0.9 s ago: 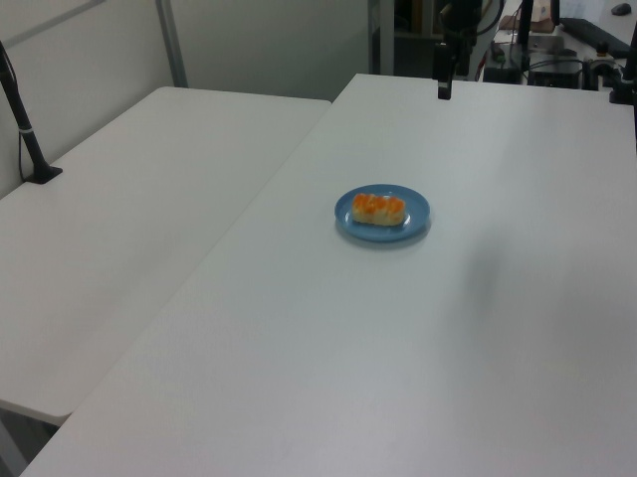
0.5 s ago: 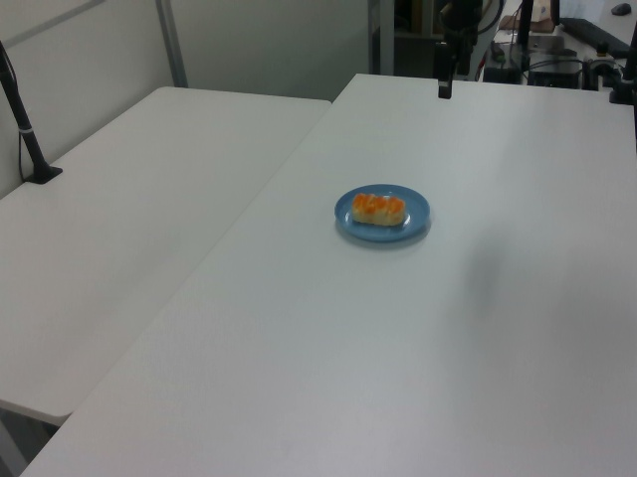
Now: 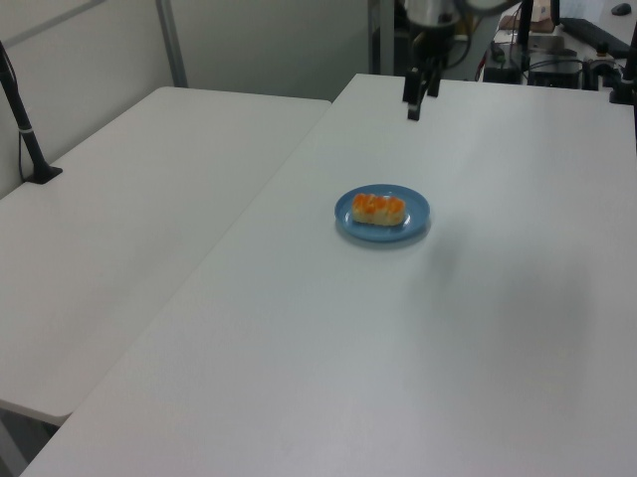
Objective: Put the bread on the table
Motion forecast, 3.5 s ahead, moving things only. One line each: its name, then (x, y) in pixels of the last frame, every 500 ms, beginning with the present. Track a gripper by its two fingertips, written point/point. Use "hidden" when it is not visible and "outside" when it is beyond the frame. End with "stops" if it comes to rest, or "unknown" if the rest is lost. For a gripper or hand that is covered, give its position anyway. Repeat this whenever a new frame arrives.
orange-topped bread roll: (378, 210) (378, 210) (375, 208) (376, 191) (423, 185) (473, 210) (480, 220) (481, 221)
gripper: (433, 97)/(415, 118) (398, 167)/(381, 190) (390, 201)/(373, 223) (377, 203)/(371, 211) (421, 179)/(418, 186) (481, 212)/(480, 224) (484, 208)/(482, 237) (465, 169)/(459, 197)

